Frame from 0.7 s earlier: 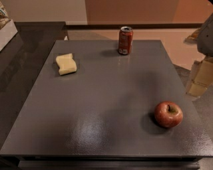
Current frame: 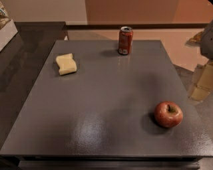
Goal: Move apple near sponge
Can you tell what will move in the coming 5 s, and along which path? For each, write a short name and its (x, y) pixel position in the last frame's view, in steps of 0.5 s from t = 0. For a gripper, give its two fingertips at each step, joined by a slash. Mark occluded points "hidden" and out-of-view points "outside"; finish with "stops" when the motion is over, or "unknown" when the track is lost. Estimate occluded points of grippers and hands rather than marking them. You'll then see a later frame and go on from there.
red apple: (168, 115) (168, 115) (168, 115) (168, 115) (168, 115) (168, 115) (169, 114) (161, 100) (147, 82) (129, 66) (115, 62)
robot gripper: (192, 103)/(186, 44) (188, 118)/(179, 57) (184, 133)/(173, 70) (178, 138)/(167, 78) (176, 140)/(166, 82) (169, 133)/(163, 96) (168, 129)/(163, 100) (159, 114)/(157, 87) (144, 95)/(145, 71) (126, 78)/(130, 57) (111, 73)/(116, 53)

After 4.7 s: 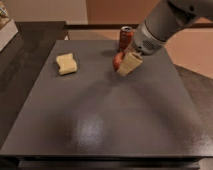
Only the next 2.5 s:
red apple: (123, 62) (111, 62) (98, 61) (89, 62) (88, 63) (87, 64)
robot gripper: (120, 74)/(124, 53) (107, 72)/(112, 53) (94, 71)/(99, 53) (85, 70)/(91, 53) (84, 71)/(90, 54) (83, 72)/(89, 55)

